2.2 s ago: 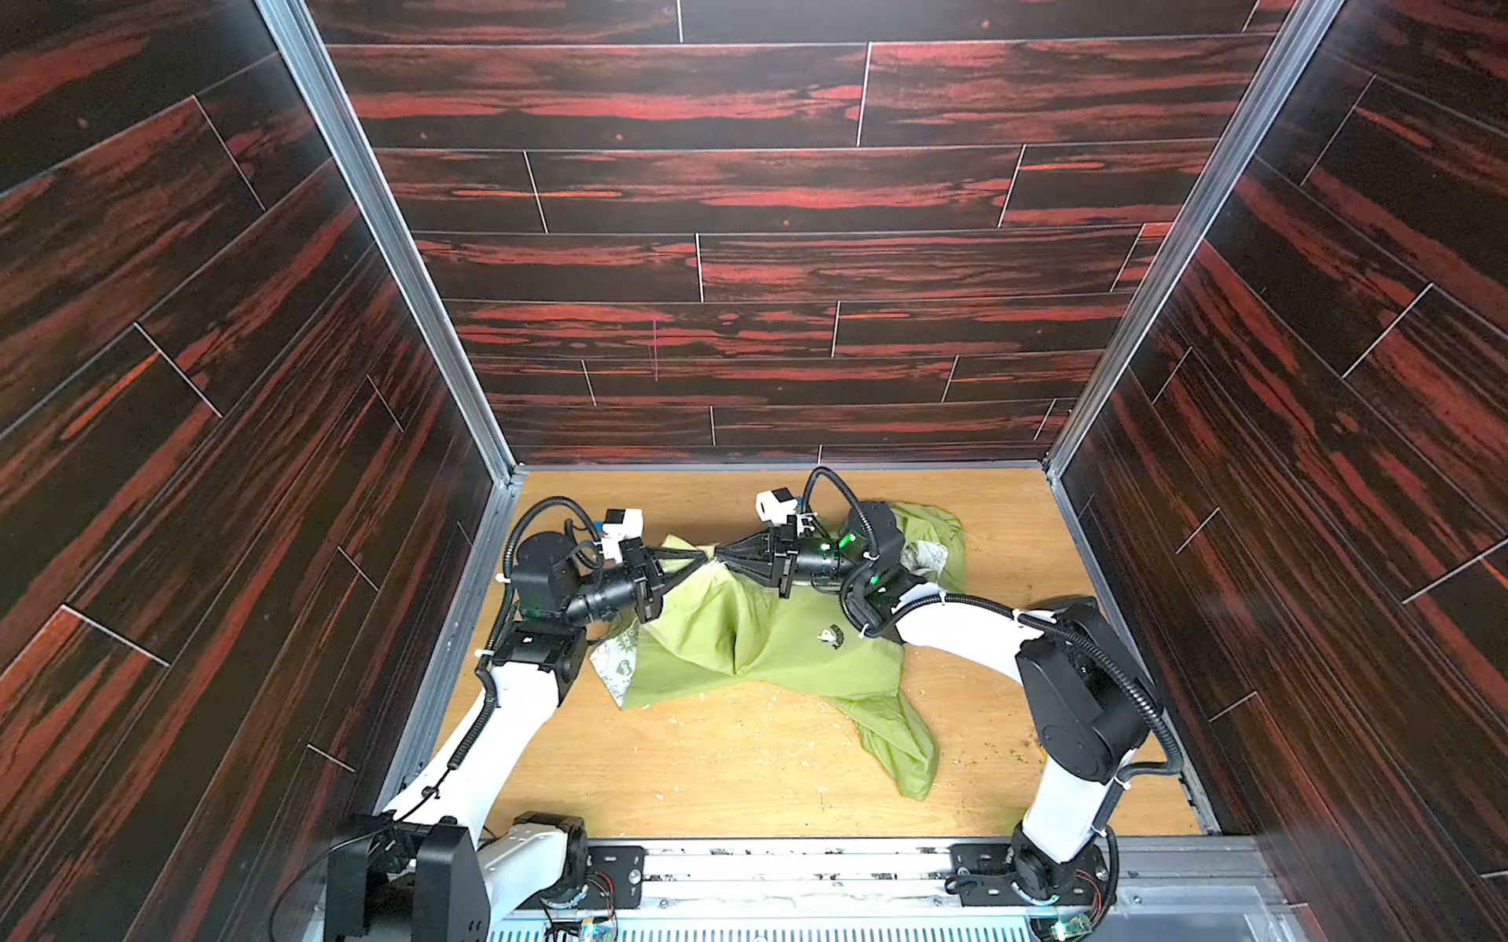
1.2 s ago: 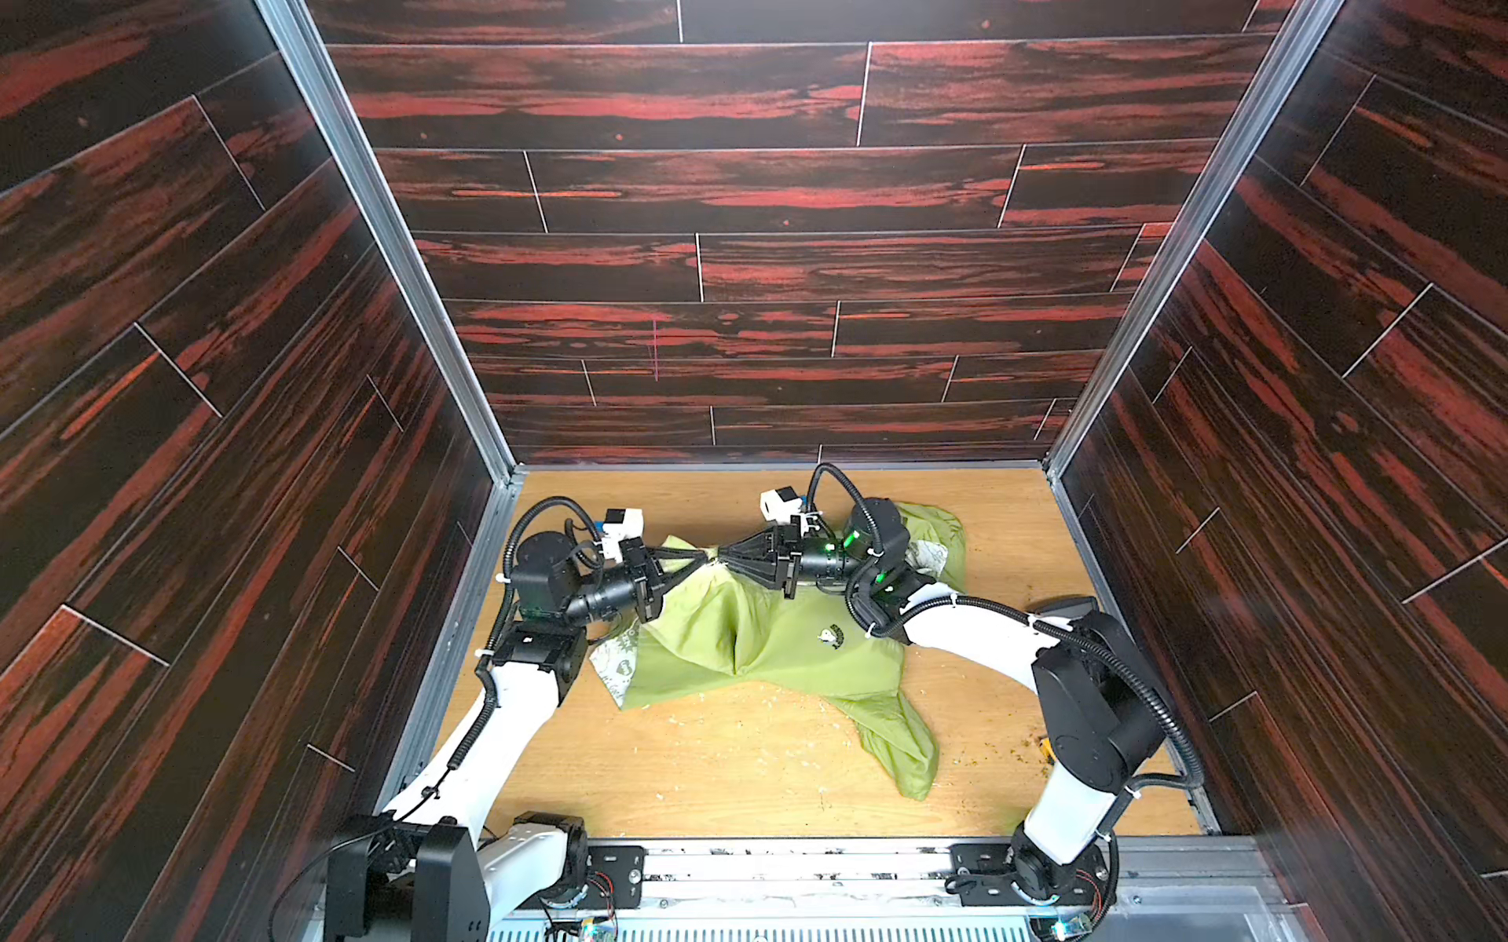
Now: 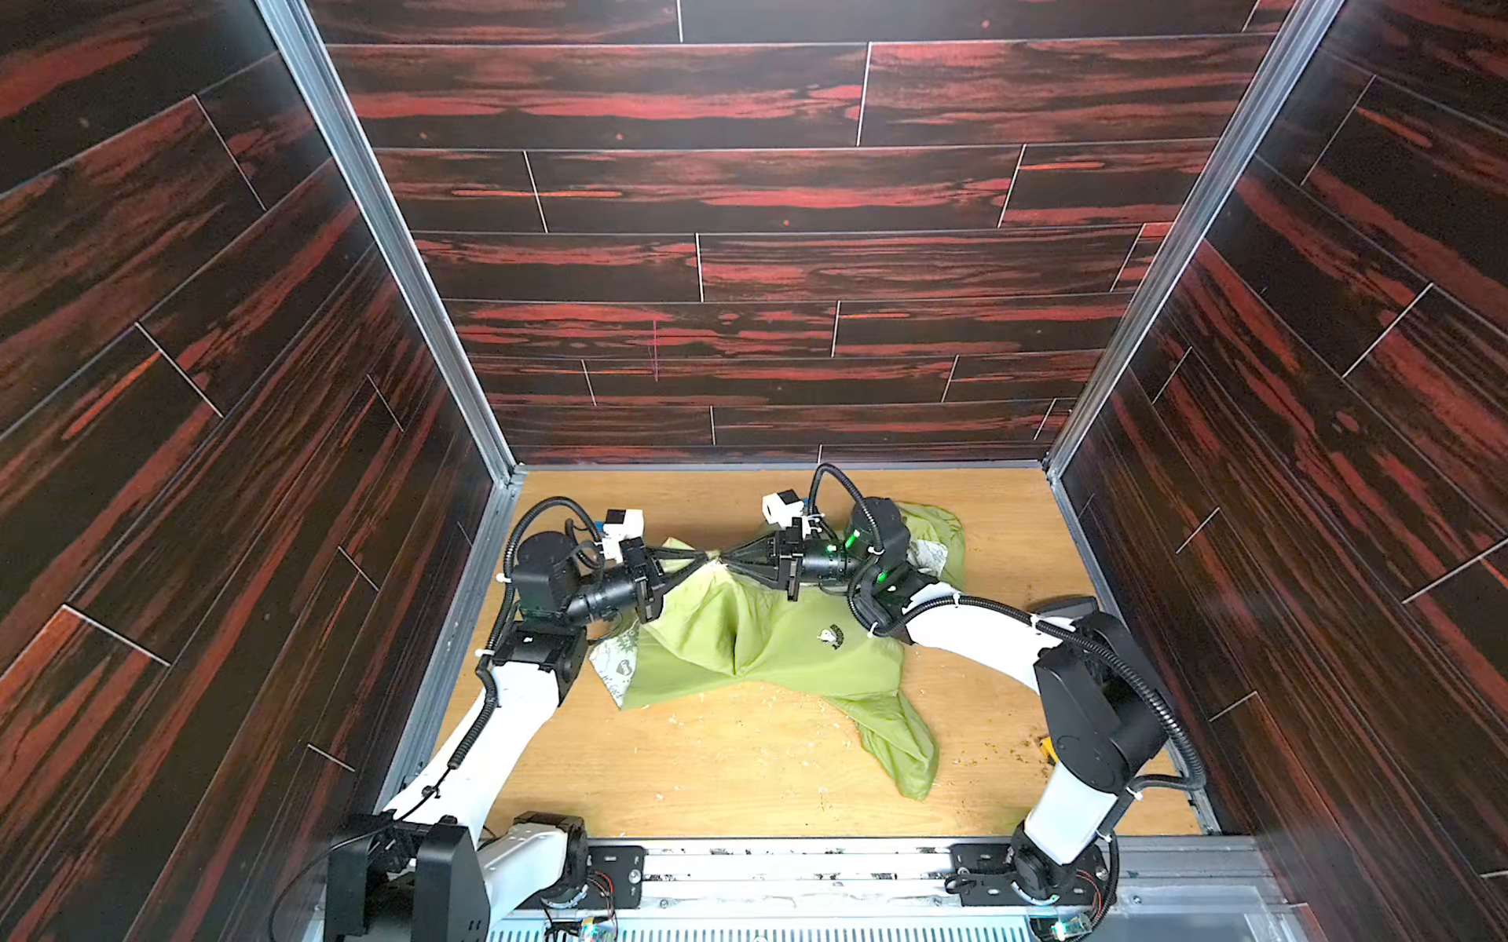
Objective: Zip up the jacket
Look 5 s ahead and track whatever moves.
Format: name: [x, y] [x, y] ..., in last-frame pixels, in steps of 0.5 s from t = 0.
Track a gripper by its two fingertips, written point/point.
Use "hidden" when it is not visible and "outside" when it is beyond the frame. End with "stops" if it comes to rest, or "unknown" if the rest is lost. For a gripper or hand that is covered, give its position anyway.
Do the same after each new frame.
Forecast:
green jacket: [794, 629] [794, 629] [794, 629] [794, 629] [796, 629] [796, 627] [796, 626] [795, 626] [793, 625] [792, 623] [779, 602]
robot's left gripper: [705, 559]/[705, 557] [705, 561]/[706, 560] [700, 565]/[700, 564] [685, 565]/[685, 564] [669, 586]/[670, 585] [653, 587]/[653, 586] [634, 591]/[635, 590] [617, 600]/[618, 599] [595, 610]/[596, 609] [580, 616]/[582, 615] [579, 604]/[580, 602]
robot's right gripper: [723, 557]/[723, 557] [738, 556]/[738, 556] [746, 558]/[746, 558] [761, 563]/[761, 563] [774, 563]/[774, 563] [788, 547]/[788, 547] [817, 537]/[817, 537] [842, 535]/[843, 535] [878, 535]/[878, 535] [940, 533]/[941, 534] [940, 527]/[940, 527]

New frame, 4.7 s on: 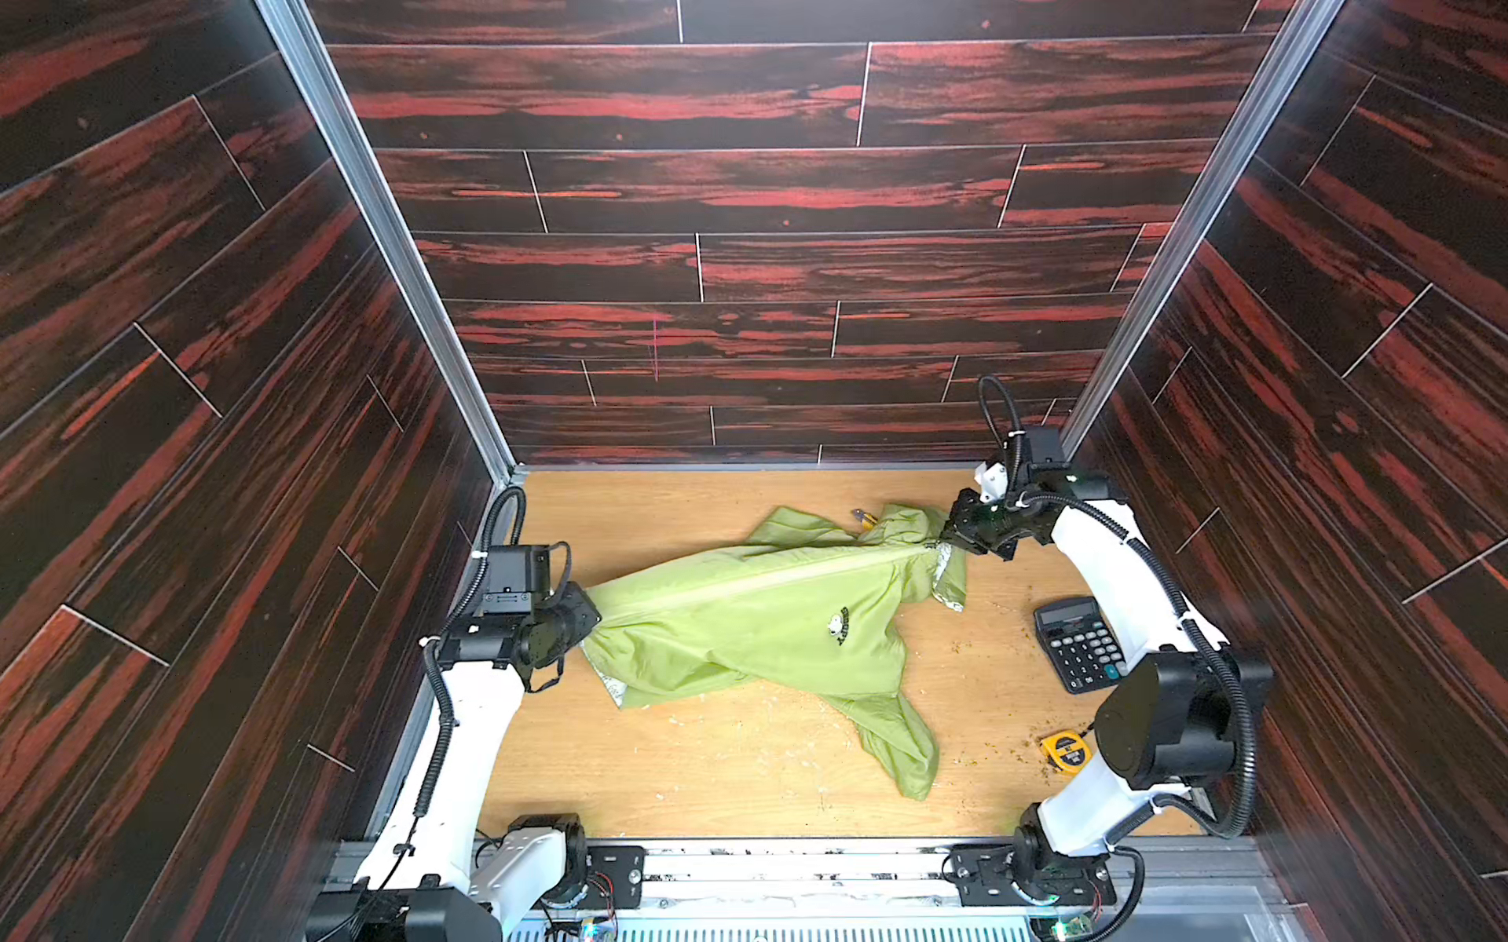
green jacket: [792, 622] [770, 589] [789, 382] [738, 586] [738, 601] stops
robot's left gripper: [581, 617]/[582, 616] [575, 522]/[577, 521] [537, 292]/[538, 290] [557, 613]/[558, 612] [538, 635]/[548, 624] [474, 606]/[523, 560] [461, 645]/[520, 602] [466, 661]/[526, 620] [484, 661]/[541, 625] [530, 621]/[585, 600] [543, 603]/[598, 588]
robot's right gripper: [945, 536]/[945, 536] [938, 432]/[939, 433] [1029, 232]/[1029, 233] [896, 547]/[896, 547] [900, 533]/[904, 537] [947, 482]/[974, 503] [994, 488]/[1031, 503] [997, 481]/[1051, 504] [993, 576]/[1050, 594] stops

